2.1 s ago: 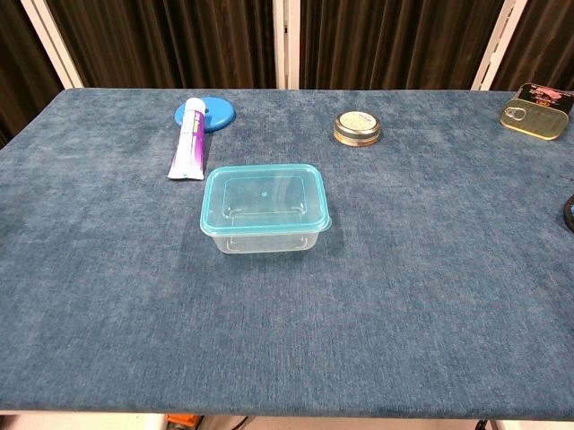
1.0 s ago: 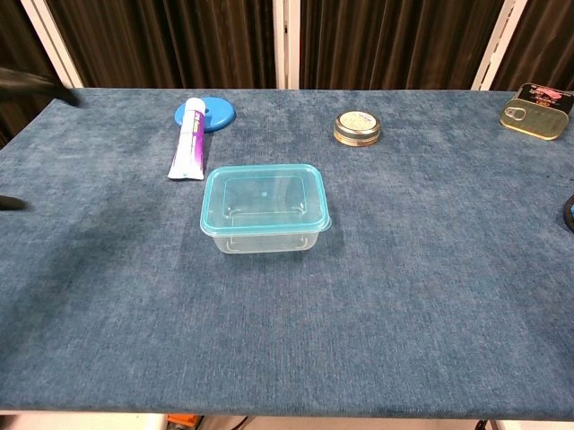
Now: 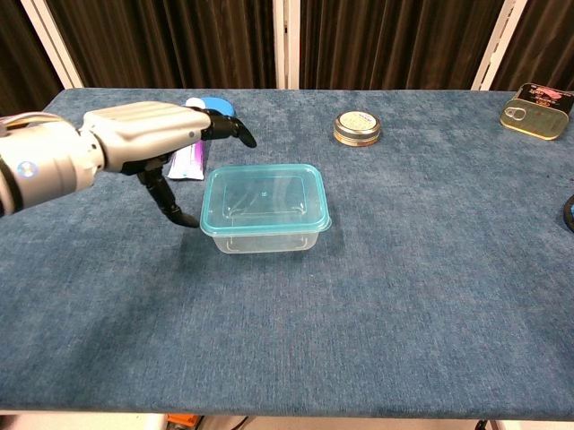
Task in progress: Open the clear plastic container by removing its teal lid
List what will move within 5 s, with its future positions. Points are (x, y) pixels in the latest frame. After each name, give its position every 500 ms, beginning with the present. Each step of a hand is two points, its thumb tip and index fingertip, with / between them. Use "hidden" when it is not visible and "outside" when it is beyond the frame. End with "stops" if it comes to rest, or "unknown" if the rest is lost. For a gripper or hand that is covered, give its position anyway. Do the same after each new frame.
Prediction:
clear plastic container: (265, 213) (280, 210) (309, 200) (321, 196) (321, 196) (321, 196) (321, 197) (320, 197) stops
teal plastic lid: (265, 198) (279, 195) (311, 187) (323, 183) (323, 183) (323, 183) (323, 183) (321, 183) (317, 183) stops
left robot hand: (198, 224)/(255, 146) (219, 211)/(274, 139) (248, 192)/(300, 123) (259, 185)/(310, 112) (278, 223)/(341, 139) (294, 225)/(345, 148) (300, 223)/(344, 152) (301, 223)/(339, 154) (299, 225)/(334, 155) stops
right robot hand: outside outside outside outside outside outside outside (493, 199)/(465, 81) (399, 223)/(376, 99) (373, 221)/(352, 99) (365, 227)/(341, 106)

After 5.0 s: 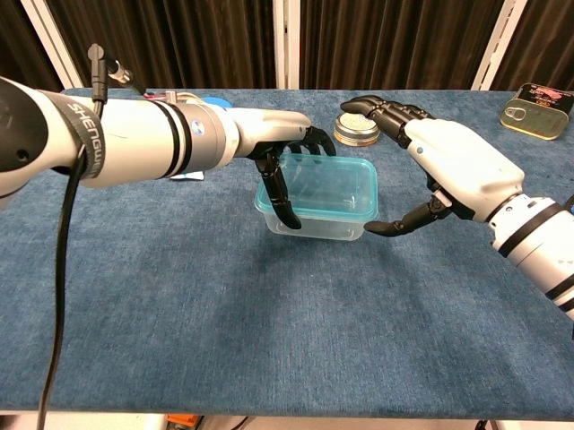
clear plastic container: (317, 200) (316, 198) (317, 194) (317, 195) (316, 195) (313, 193) (317, 197) (320, 199) (333, 214) stops
teal plastic lid: (317, 185) (317, 184) (317, 180) (317, 176) (316, 169) (316, 162) (326, 143) (335, 139) (385, 130) (458, 133) (485, 196)
left robot hand: (300, 228)/(335, 157) (298, 227)/(333, 155) (297, 223)/(333, 151) (296, 223)/(334, 151) (295, 222)/(333, 151) (294, 220)/(330, 146) (297, 222)/(338, 142) (289, 215)/(331, 134) (256, 191)/(295, 107) (184, 149)/(216, 61) (52, 135)/(85, 38)
right robot hand: (365, 227)/(341, 106) (362, 223)/(339, 102) (362, 212)/(343, 89) (362, 203)/(346, 87) (363, 192)/(347, 114) (365, 179)/(350, 128) (367, 139)/(359, 130) (382, 136)/(378, 127) (436, 114)/(430, 102) (499, 107)/(491, 94) (482, 213)/(456, 110)

